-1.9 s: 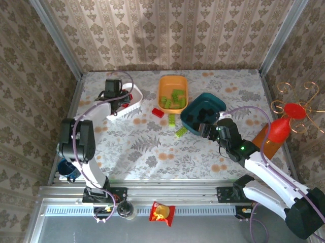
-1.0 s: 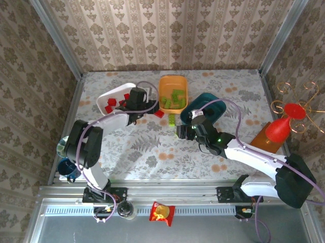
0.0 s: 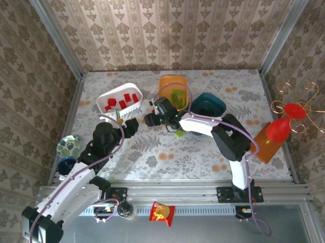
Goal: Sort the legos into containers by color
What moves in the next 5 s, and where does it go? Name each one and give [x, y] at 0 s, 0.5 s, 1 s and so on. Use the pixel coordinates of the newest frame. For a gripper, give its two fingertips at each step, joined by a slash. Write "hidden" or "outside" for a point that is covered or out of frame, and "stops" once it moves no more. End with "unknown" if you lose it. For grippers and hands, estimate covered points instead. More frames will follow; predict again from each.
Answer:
red lego brick: [158, 113] hidden hidden hidden [158, 130] hidden [142, 114] [130, 99] [132, 97] stops
robot's left gripper: [123, 120]/[135, 118] [121, 125]/[134, 123] [121, 125]/[134, 124] [120, 125]/[133, 124] [118, 125]/[131, 123] [117, 125]/[130, 123] [115, 120]/[129, 117] [114, 122]/[127, 120] [114, 119]/[130, 117] [148, 113]/[160, 114] [167, 112]/[175, 114]
robot's right gripper: [147, 119]/[157, 115] [147, 116]/[157, 111] [148, 115]/[158, 110] [146, 132]/[156, 126] [151, 128]/[162, 121] [152, 134]/[157, 130] [142, 119]/[146, 116] [121, 91]/[128, 88] [130, 95]/[140, 92] [172, 120]/[183, 118] [197, 123]/[210, 123]

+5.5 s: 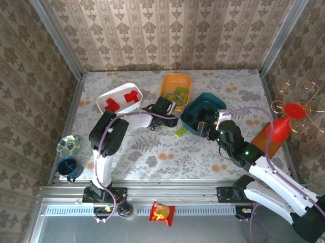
lime green lego brick: hidden [166, 116] [167, 108] [167, 97] [168, 87] [168, 87] [168, 87] [168, 87] [168, 87] hidden hidden
lime green lego brick: [181, 132] [181, 132] [181, 131] [181, 131] [182, 131] [183, 132] [184, 133] [179, 128] [172, 119] hidden hidden
robot's left gripper: [167, 119]/[175, 121] [161, 123]/[166, 125] [170, 83]/[175, 84] [165, 95]/[176, 98] [173, 125]/[182, 131] [175, 130]/[183, 137] [178, 131]/[183, 136] [178, 132]/[182, 136] [166, 123]/[170, 125] [172, 86]/[176, 88] [156, 87]/[172, 93]

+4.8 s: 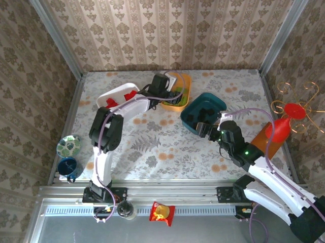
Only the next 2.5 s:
robot's left gripper: [165, 89]/[179, 95] [130, 97]/[148, 100] [85, 109]/[105, 107] [98, 121]/[115, 121] [95, 116]/[113, 115] [95, 116]/[113, 115]
robot's right gripper: [201, 124]/[218, 125] [201, 123]/[219, 125] [203, 118]/[221, 121] [210, 116]/[229, 120] [230, 114]/[249, 119] [221, 113]/[239, 115]

